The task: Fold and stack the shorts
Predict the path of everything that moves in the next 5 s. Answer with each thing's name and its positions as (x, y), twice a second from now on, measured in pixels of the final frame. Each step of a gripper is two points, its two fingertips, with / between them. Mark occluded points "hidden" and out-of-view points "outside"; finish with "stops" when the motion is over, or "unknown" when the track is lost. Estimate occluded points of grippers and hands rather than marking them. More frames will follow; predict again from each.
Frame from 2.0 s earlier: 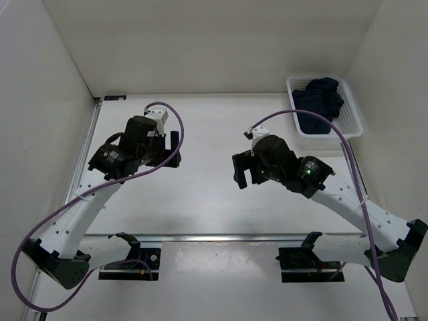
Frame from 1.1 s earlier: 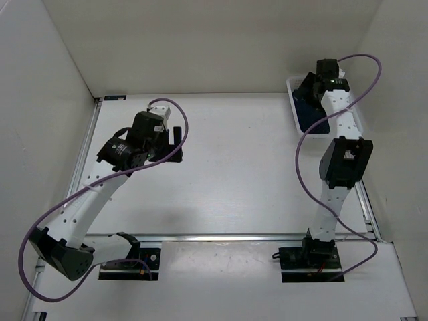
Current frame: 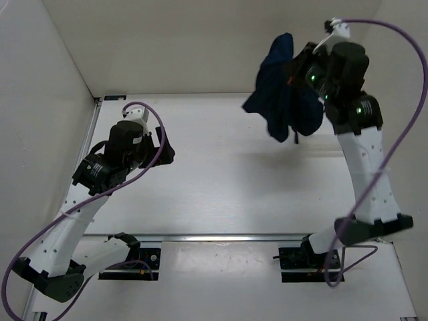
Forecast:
navy blue shorts: (286, 93) (215, 191) (210, 193) (211, 189) (217, 176) (221, 175) (221, 175) (220, 174) (219, 170) (223, 164) (220, 179)
robot's left gripper: (149, 154)/(173, 151) (149, 157)/(172, 152) (159, 195)/(179, 188) (173, 204)/(178, 202) (174, 131)/(174, 131) (162, 172)/(180, 163) (172, 168)/(174, 166) (176, 178)/(191, 173) (182, 170)/(182, 170) (153, 120)/(153, 120) (153, 179)/(155, 177)
robot's right gripper: (284, 65)/(284, 65) (235, 182)/(247, 179) (239, 177)/(255, 176) (207, 192)/(213, 190) (234, 120)/(234, 120) (269, 170)/(290, 171) (257, 177)/(268, 180) (247, 193)/(260, 195) (253, 193)/(253, 193) (277, 124)/(277, 124) (281, 187)/(292, 191)

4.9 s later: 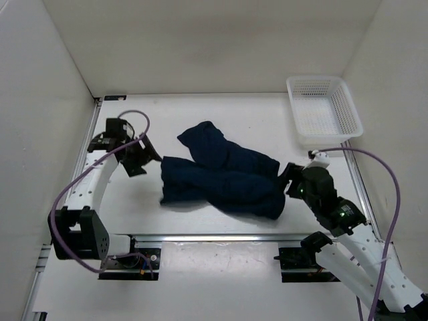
navy blue shorts: (219, 177) (220, 183) (220, 183) (222, 179) (220, 158) (218, 127) (226, 169) (226, 169) (226, 169) (229, 174) (229, 178)
robot's left gripper: (147, 171)/(162, 160) (149, 187)/(161, 178) (155, 214)/(169, 201) (167, 210)/(167, 210) (161, 130)/(161, 130) (145, 114)/(145, 114) (147, 183)/(156, 174) (147, 201)/(163, 187) (160, 195)/(160, 195) (152, 186)/(152, 186) (160, 143)/(160, 143)
robot's right gripper: (276, 178)/(294, 182) (271, 194)/(279, 198) (260, 214)/(270, 229) (262, 222)/(265, 229) (274, 154)/(274, 154) (286, 124)/(287, 124) (289, 192)/(298, 198) (271, 202)/(287, 214) (276, 201)/(276, 201) (286, 201)/(286, 201) (289, 185)/(291, 187)

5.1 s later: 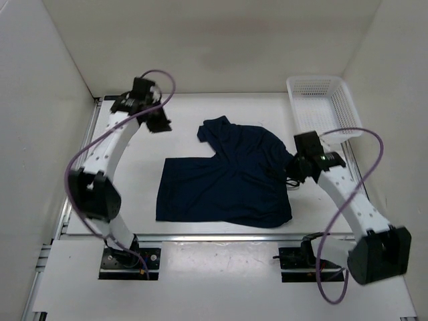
navy blue shorts: (229, 179) (229, 179) (229, 179) (229, 179) (220, 183) (218, 183) (215, 180) (210, 176) (208, 174) stops
robot's left gripper: (170, 130)/(171, 130) (196, 134)/(210, 131) (202, 138)/(211, 135) (200, 138)/(200, 138) (165, 168)/(182, 163) (175, 126)/(188, 123) (185, 142)/(185, 142) (173, 110)/(173, 110) (173, 109)/(173, 109) (165, 109)/(165, 109) (162, 111)/(162, 111)
robot's right gripper: (287, 174)/(287, 174) (282, 150)/(298, 161) (289, 158)/(289, 158) (289, 155)/(289, 155) (285, 160)/(285, 160) (285, 160)/(285, 160) (285, 159)/(285, 159) (280, 156)/(287, 159) (271, 149)/(285, 151) (260, 144)/(272, 143) (263, 145)/(263, 145)

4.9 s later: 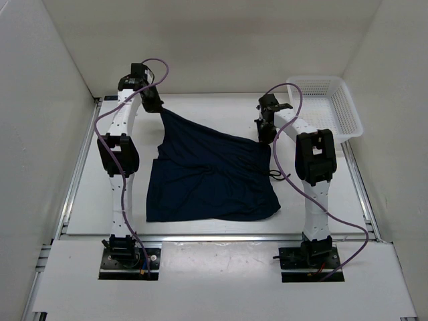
navy blue shorts: (208, 173) (209, 162) (212, 164) (211, 175) (211, 183) stops
robot's left gripper: (163, 112)/(163, 112) (161, 98)/(161, 98) (164, 96)/(164, 96) (150, 123)/(150, 123) (147, 194)/(159, 185) (151, 204)/(168, 192) (165, 195)/(165, 195) (156, 189)/(164, 185) (154, 193)/(167, 187) (160, 189)/(160, 189) (157, 171)/(157, 171)
robot's right gripper: (263, 146)/(263, 146) (272, 126)/(272, 126) (276, 127)/(276, 127) (270, 144)/(270, 144) (272, 183)/(286, 187) (271, 187)/(283, 194) (266, 194)/(266, 194) (268, 176)/(268, 176) (271, 184)/(271, 184) (272, 184)/(272, 184) (277, 171)/(277, 171)

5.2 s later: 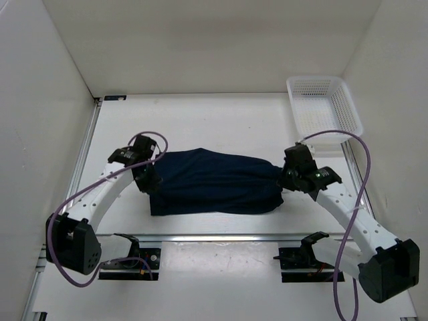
navy blue shorts: (213, 183) (214, 185) (215, 185) (218, 185) (224, 183) (219, 182) (206, 185) (202, 187) stops
robot's left gripper: (157, 190)/(157, 190) (157, 188)/(165, 183) (157, 187)/(165, 183) (158, 187)/(165, 184) (161, 186)/(161, 186) (170, 182)/(170, 182) (170, 182)/(170, 182) (161, 182)/(163, 180) (166, 158)/(167, 157) (176, 181)/(177, 181) (160, 151)/(175, 148)
robot's right gripper: (279, 182)/(279, 182) (274, 185)/(292, 193) (272, 195)/(287, 208) (279, 200)/(280, 201) (292, 184)/(294, 185) (266, 156)/(268, 156) (204, 165)/(206, 164) (183, 176)/(201, 169) (229, 171)/(229, 171) (228, 194)/(228, 194) (239, 161)/(262, 162)

